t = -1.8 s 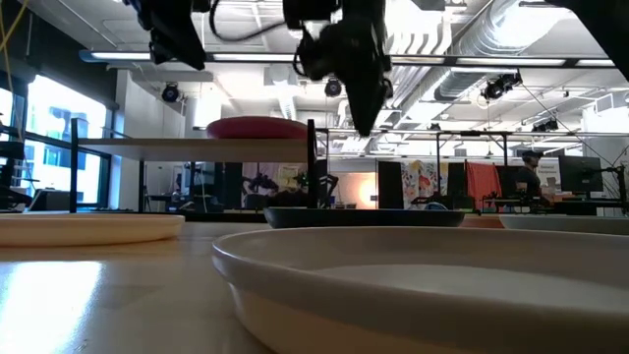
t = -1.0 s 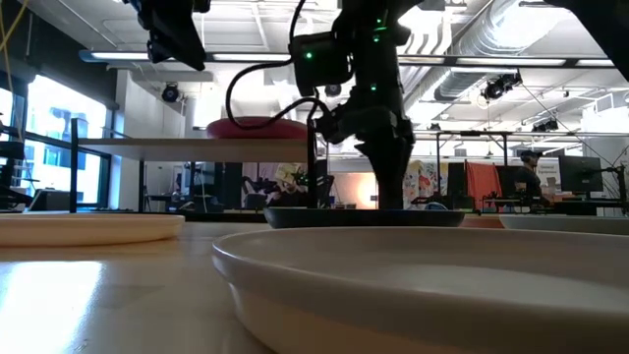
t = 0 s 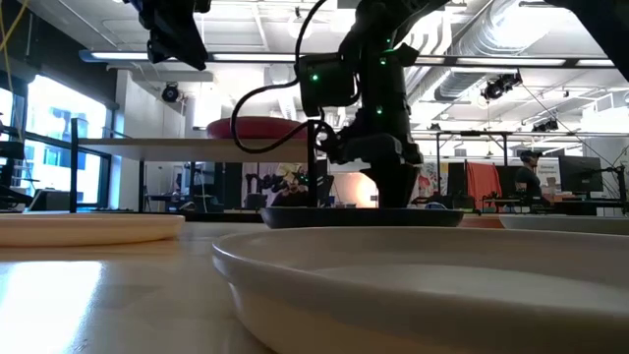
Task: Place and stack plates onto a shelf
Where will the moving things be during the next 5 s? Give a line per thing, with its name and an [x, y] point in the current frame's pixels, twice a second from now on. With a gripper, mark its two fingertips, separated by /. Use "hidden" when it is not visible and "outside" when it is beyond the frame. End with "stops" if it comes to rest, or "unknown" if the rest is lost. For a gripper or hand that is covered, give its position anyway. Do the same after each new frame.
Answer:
dark green plate: [362, 218] [378, 212] [373, 189] [366, 158] [316, 92] [317, 97] [317, 102] [317, 102] [316, 102] [313, 100] [309, 87]
robot's left gripper: [204, 69]/[206, 61] [204, 69]/[206, 61] [204, 69]/[206, 61] [204, 69]/[206, 61] [219, 70]/[224, 61] [238, 77]/[244, 68] [254, 83]/[259, 74] [263, 91]/[269, 83] [269, 100]/[273, 93] [270, 100]/[270, 100] [268, 97]/[268, 96]
robot's right gripper: [397, 224]/[398, 223] [403, 205]/[403, 205] [395, 158]/[395, 158] [393, 130]/[393, 130] [364, 87]/[364, 87] [363, 91]/[363, 91] [364, 93]/[364, 93] [364, 93]/[364, 93] [365, 93]/[365, 93] [364, 92]/[364, 92] [342, 73]/[349, 81]

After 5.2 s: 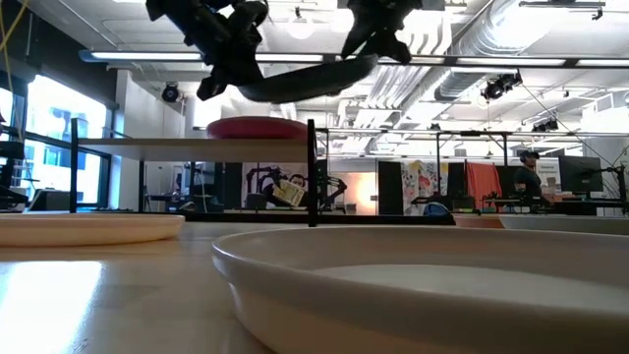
dark green plate: [308, 80] [285, 78] [263, 89] [254, 104] [257, 111] [255, 114] [258, 112] [260, 120] stops
robot's left gripper: [267, 93]/[267, 93] [250, 83]/[250, 83] [220, 99]/[220, 98] [212, 106]/[213, 106] [216, 115]/[217, 114] [215, 116]/[220, 112] [214, 115]/[221, 109] [208, 113]/[215, 107] [208, 107]/[214, 101] [215, 81]/[220, 73] [215, 72]/[219, 63]
robot's right gripper: [344, 59]/[350, 68] [358, 58]/[364, 66] [364, 66]/[369, 73] [366, 69]/[371, 75] [367, 69]/[372, 75] [367, 69]/[372, 75] [368, 70]/[372, 76] [371, 73]/[376, 78] [411, 88]/[415, 93] [458, 122]/[466, 128] [483, 136]/[496, 140]

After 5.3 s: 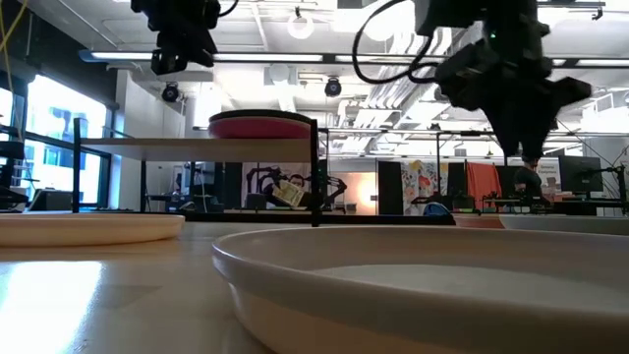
pale grey plate: [585, 227] [585, 227] [585, 227] [581, 223] [550, 192] [467, 137] [403, 108] [348, 74] [303, 50] [276, 64] [266, 86]
robot's left gripper: [211, 65]/[214, 55] [209, 58]/[211, 47] [209, 58]/[211, 47] [209, 58]/[210, 47] [203, 61]/[205, 50] [204, 62]/[205, 52] [205, 67]/[207, 57] [210, 77]/[215, 68] [210, 82]/[215, 74] stops
robot's right gripper: [512, 159]/[529, 162] [531, 192]/[550, 197] [542, 234]/[559, 234] [558, 239]/[559, 239] [496, 167]/[496, 167] [423, 96]/[423, 96] [383, 79]/[383, 79] [344, 60]/[344, 60] [311, 33]/[311, 33] [295, 63]/[295, 63] [287, 88]/[287, 88]

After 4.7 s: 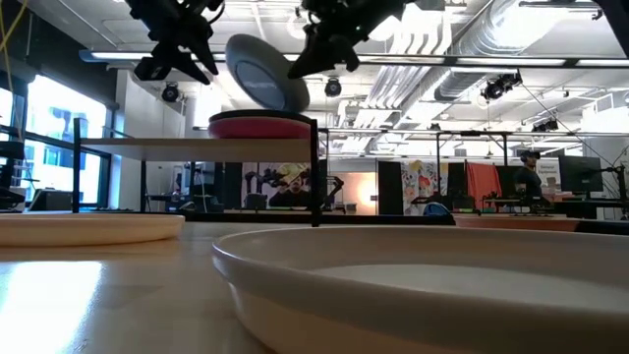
pale grey plate: [267, 75] [265, 93] [264, 99] [262, 111] [262, 116] stops
robot's left gripper: [209, 83]/[215, 76] [209, 81]/[216, 73] [209, 80]/[216, 72] [209, 80]/[216, 72] [209, 80]/[216, 72] [209, 81]/[215, 72] [209, 81]/[215, 73] [209, 81]/[215, 73] [209, 81]/[215, 73] [208, 78]/[213, 70] [207, 72]/[211, 63]
robot's right gripper: [289, 76]/[289, 76] [290, 101]/[290, 101] [295, 110]/[295, 110] [298, 112]/[297, 110] [303, 113]/[300, 110] [309, 113]/[306, 110] [297, 105]/[295, 102] [295, 109]/[293, 106] [298, 112]/[296, 110] [334, 105]/[333, 104] [401, 132]/[401, 133]

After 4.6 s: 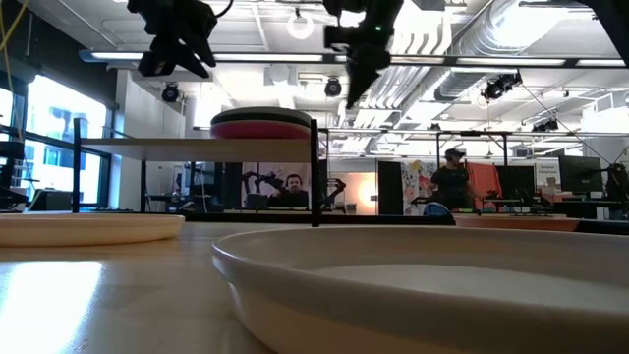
orange plate: [516, 224] [516, 224] [516, 224] [516, 224] [516, 224] [516, 224] [514, 224] [494, 198] [470, 164] [439, 130] [390, 98]
robot's left gripper: [208, 77]/[213, 68] [206, 71]/[209, 61] [194, 75]/[197, 66] [195, 75]/[198, 66] [200, 73]/[203, 64] [201, 76]/[204, 68] [201, 76]/[204, 68] [201, 76]/[203, 68] [201, 72]/[200, 64] [193, 57]/[187, 48] [187, 59]/[186, 48]
robot's right gripper: [348, 109]/[348, 109] [411, 143]/[411, 144] [464, 190]/[464, 190] [482, 190]/[483, 190] [483, 210]/[487, 209] [494, 226]/[498, 224] [500, 228]/[501, 227] [496, 203]/[496, 203] [459, 142]/[459, 142] [435, 77]/[435, 77] [403, 33]/[403, 33]

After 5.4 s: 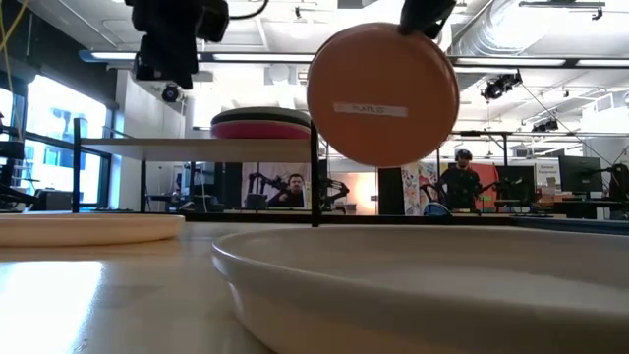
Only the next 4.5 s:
orange plate: [382, 94] [361, 67] [361, 50] [351, 53] [348, 60] [352, 67] stops
robot's left gripper: [190, 89]/[195, 76] [201, 103]/[218, 86] [232, 75]/[249, 57] [235, 58]/[253, 38] [248, 83]/[267, 62] [246, 88]/[266, 68] [248, 94]/[268, 74] [263, 98]/[265, 95] [266, 100]/[267, 100] [266, 101]/[266, 101]
robot's right gripper: [404, 36]/[404, 36] [423, 18]/[423, 18] [446, 4]/[446, 4] [444, 14]/[444, 14] [434, 19]/[434, 19] [444, 31]/[444, 31] [434, 29]/[434, 29] [432, 26]/[432, 26] [433, 28]/[433, 28] [427, 34]/[427, 34]

